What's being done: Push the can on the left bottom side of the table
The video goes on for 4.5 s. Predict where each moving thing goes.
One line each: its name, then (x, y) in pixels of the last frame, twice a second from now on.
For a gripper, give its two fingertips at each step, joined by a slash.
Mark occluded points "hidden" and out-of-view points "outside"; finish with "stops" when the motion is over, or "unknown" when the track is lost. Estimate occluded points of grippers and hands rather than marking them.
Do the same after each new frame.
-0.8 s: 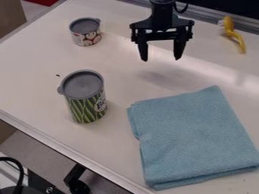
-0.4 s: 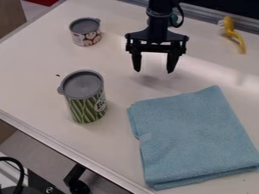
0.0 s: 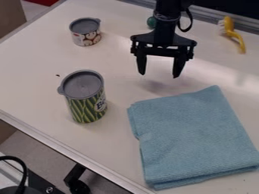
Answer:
green bean can: (84, 96) (84, 96) (84, 96) (83, 96) (83, 96) (74, 87) (66, 79) (58, 70) (50, 61) (49, 60)
black robot gripper: (142, 75)/(175, 78) (139, 81)/(170, 72) (130, 91)/(156, 76) (111, 99)/(136, 82) (107, 109)/(134, 91) (96, 100)/(123, 83) (85, 90)/(112, 74) (75, 81)/(102, 66) (66, 71)/(92, 57) (66, 72)/(91, 57)

